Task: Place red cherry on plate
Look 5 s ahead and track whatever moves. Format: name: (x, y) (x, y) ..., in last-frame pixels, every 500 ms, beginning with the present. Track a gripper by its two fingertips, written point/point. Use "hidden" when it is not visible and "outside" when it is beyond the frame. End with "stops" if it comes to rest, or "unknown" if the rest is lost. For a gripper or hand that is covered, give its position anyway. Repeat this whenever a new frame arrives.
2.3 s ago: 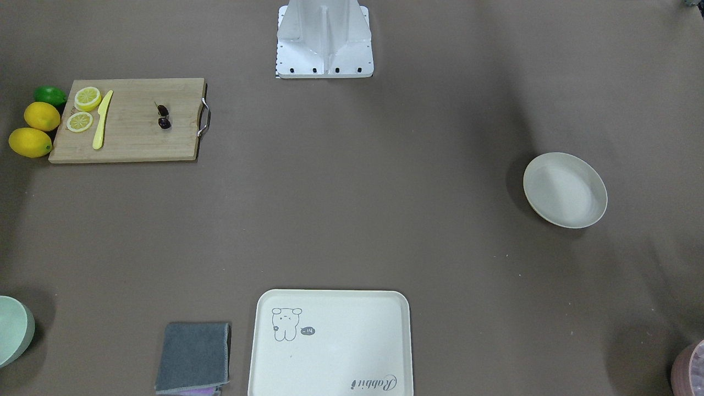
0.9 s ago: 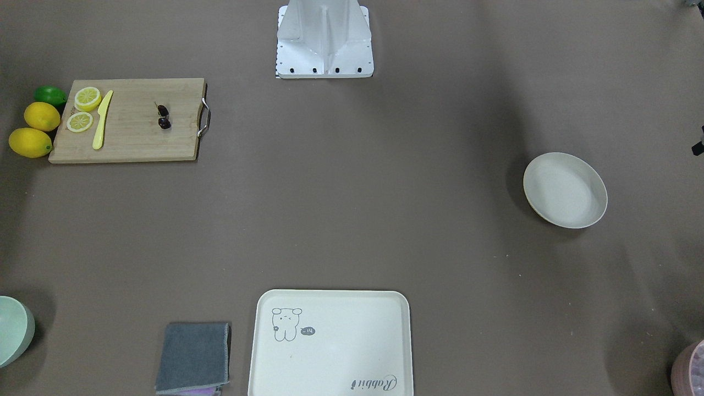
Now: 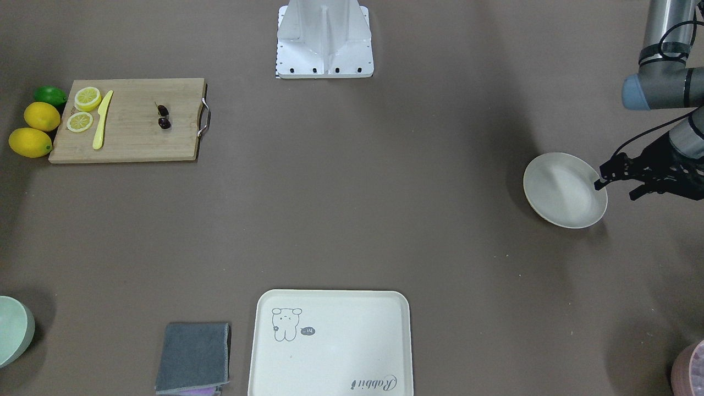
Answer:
round cream plate: (565, 190) (565, 190) (565, 190) (559, 186) (544, 177) (490, 174) (419, 174) (364, 172) (336, 165) (319, 164) (320, 166)
robot's left gripper: (629, 197)/(596, 188) (617, 198)/(586, 188) (615, 198)/(590, 189) (601, 196)/(598, 194) (582, 189)/(580, 188) (563, 178)/(561, 177) (476, 177)/(475, 177) (396, 168)/(394, 168) (366, 159)/(364, 158) (361, 163)/(359, 163) (381, 169)/(353, 166)

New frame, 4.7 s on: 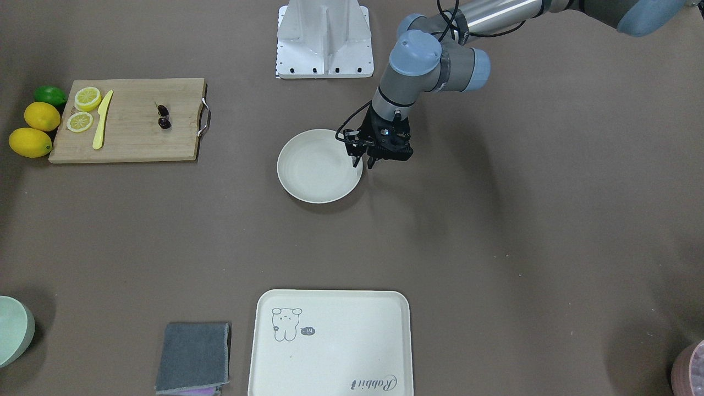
pair of dark red cherries: (163, 116) (163, 116) (163, 116) (163, 116) (163, 116) (163, 116) (163, 116) (163, 116) (163, 116) (156, 112) (136, 100)
robot's left gripper: (369, 167)/(356, 165) (406, 168)/(371, 163) (482, 152)/(446, 142) (543, 146)/(507, 132) (570, 142)/(535, 125) (567, 147)/(532, 129) (560, 142)/(526, 121) (556, 140)/(522, 118) stops
robot's right gripper: outside outside outside outside (39, 91)/outside (116, 105)/(74, 105) (156, 104)/(117, 103) (173, 118)/(137, 117) (175, 121)/(145, 120) (170, 119)/(164, 119) (161, 108)/(155, 108)

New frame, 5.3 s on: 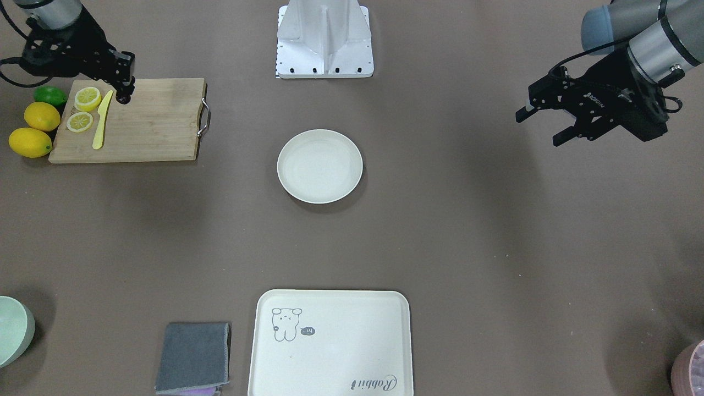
pair of dark red cherries: (123, 92) (157, 99) (190, 106) (244, 130) (299, 160) (332, 174) (325, 163) (310, 148) (308, 153) (307, 157) (305, 160)
robot's left gripper: (552, 142)/(518, 119) (564, 146)/(529, 125) (641, 163)/(604, 148) (703, 158)/(666, 151) outside/(683, 143) outside/(702, 136) outside stops
robot's right gripper: (131, 92)/(125, 92) (93, 77)/(87, 77) (161, 86)/(153, 86) (249, 123)/(242, 123) (312, 176)/(306, 176) (335, 182)/(329, 182) (327, 162)/(322, 163) (312, 147)/(307, 148) (319, 147)/(314, 147) (318, 154)/(312, 154) (326, 158)/(300, 161)

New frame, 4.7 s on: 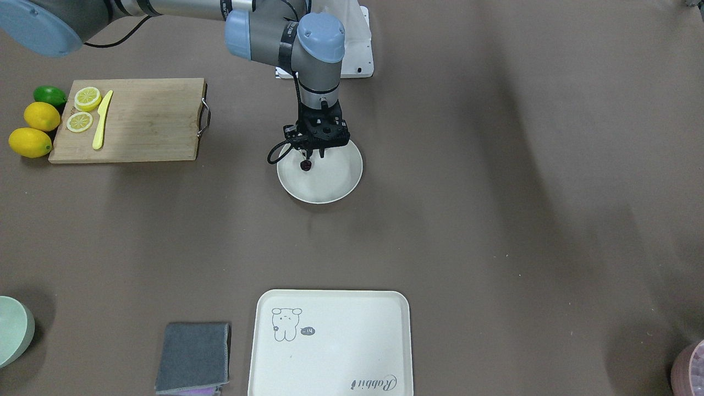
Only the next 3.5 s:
robot's left gripper: outside outside outside outside/(697, 125) outside/(689, 131) (699, 150)/(659, 148) outside/(679, 153) outside
robot's right gripper: (321, 156)/(309, 158) (318, 161)/(280, 165) (179, 162)/(126, 170) outside outside outside outside outside

